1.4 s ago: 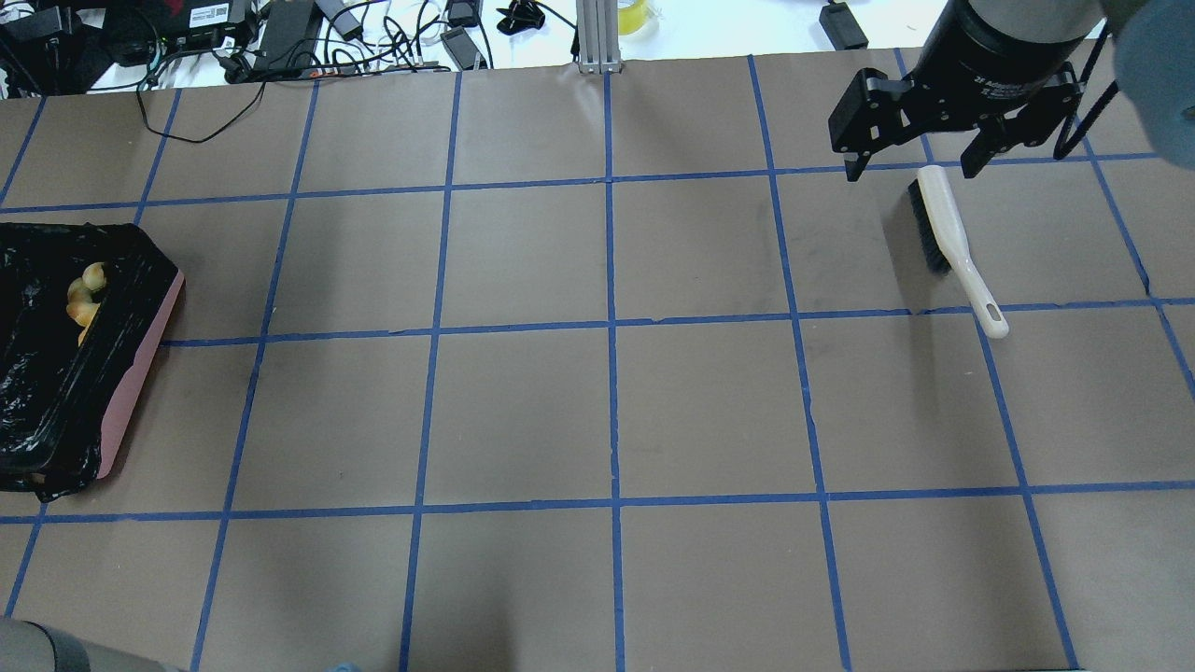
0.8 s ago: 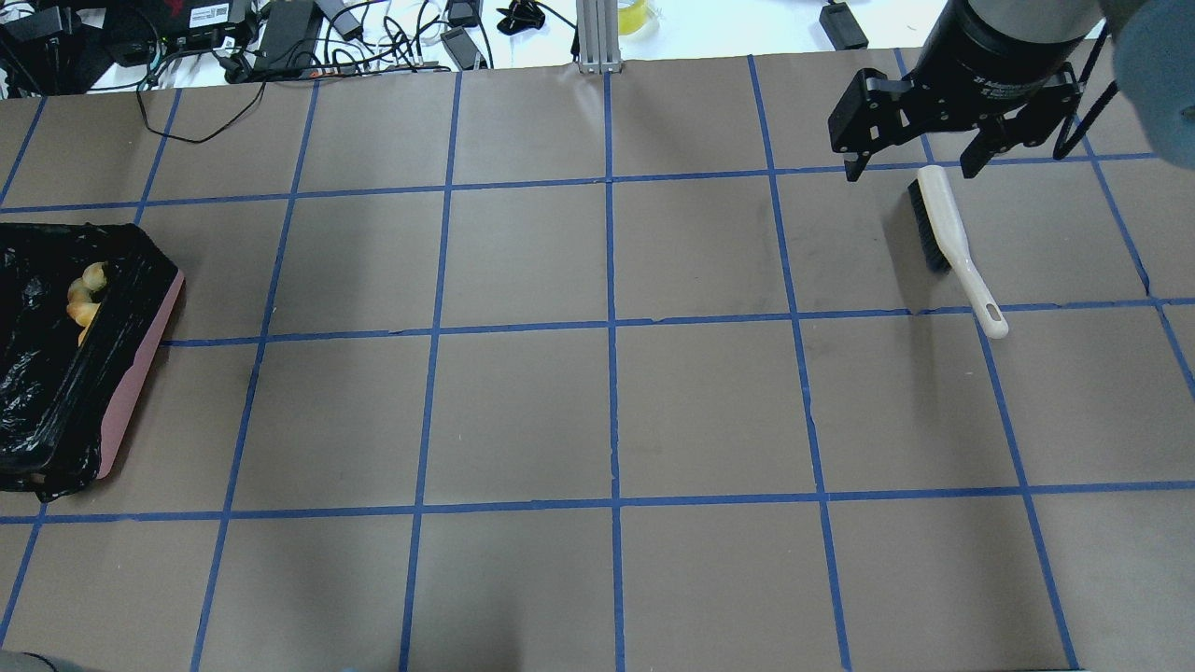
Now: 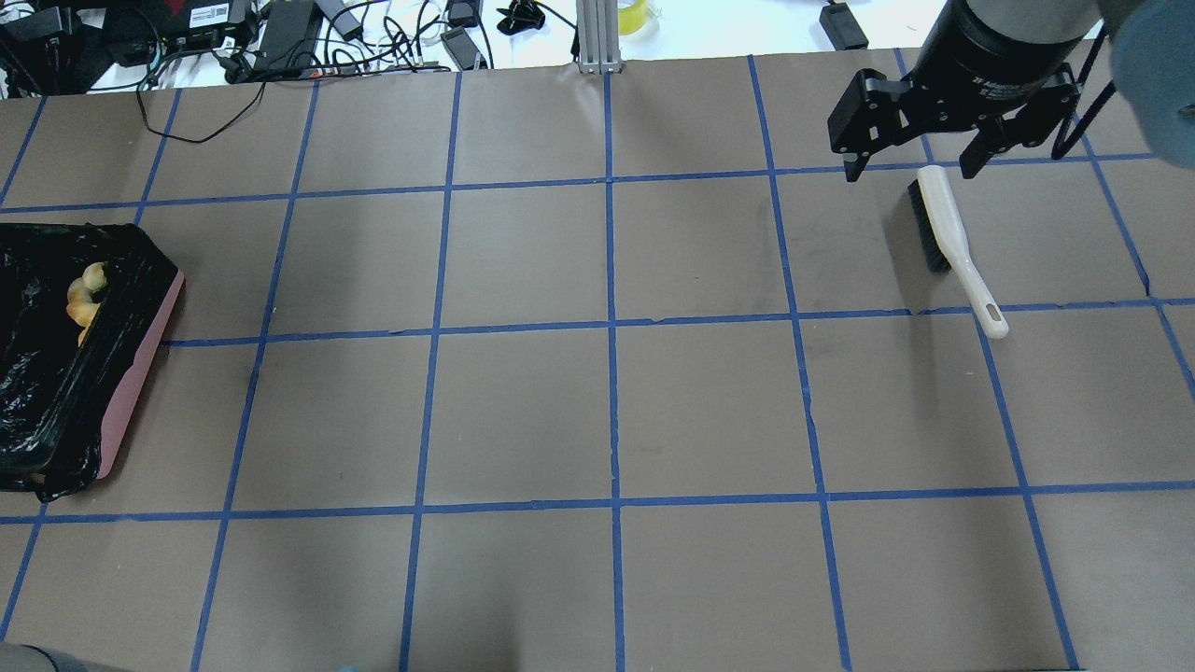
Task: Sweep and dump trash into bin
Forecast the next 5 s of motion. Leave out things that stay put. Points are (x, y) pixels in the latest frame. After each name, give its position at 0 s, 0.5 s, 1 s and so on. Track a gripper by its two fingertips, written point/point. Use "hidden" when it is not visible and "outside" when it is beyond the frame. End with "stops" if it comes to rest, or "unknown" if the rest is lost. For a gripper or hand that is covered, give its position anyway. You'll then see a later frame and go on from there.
beige dustpan: hidden hidden hidden hidden (12, 129) (125, 145) (269, 148) (344, 181) (406, 217) (436, 247) (433, 254)
robot's left gripper: outside outside outside outside outside outside (145, 130)/(143, 155) (255, 183)/(253, 203) (312, 211)/(309, 230) (331, 228)/(327, 247) (326, 230)/(320, 249)

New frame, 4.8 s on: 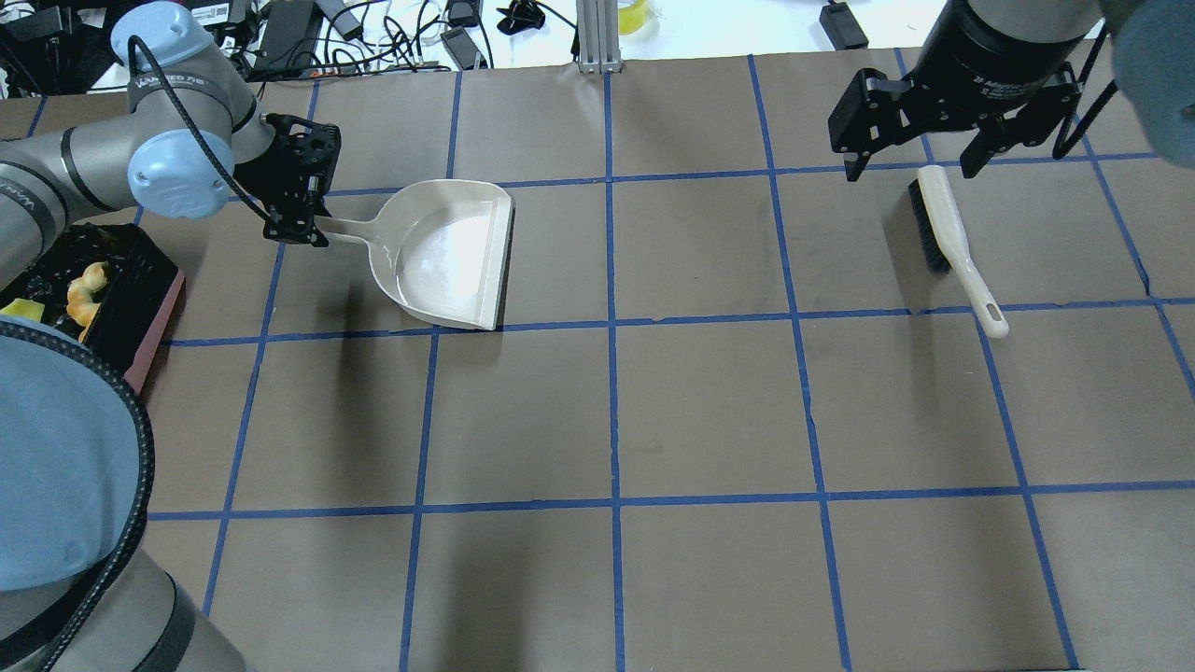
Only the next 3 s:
robot's left gripper: (329, 228)/(324, 247) (323, 221)/(315, 252) (299, 177)/(297, 233) (290, 152)/(315, 207) (297, 142)/(352, 187) (289, 185)/(372, 198) (277, 217)/(372, 214)

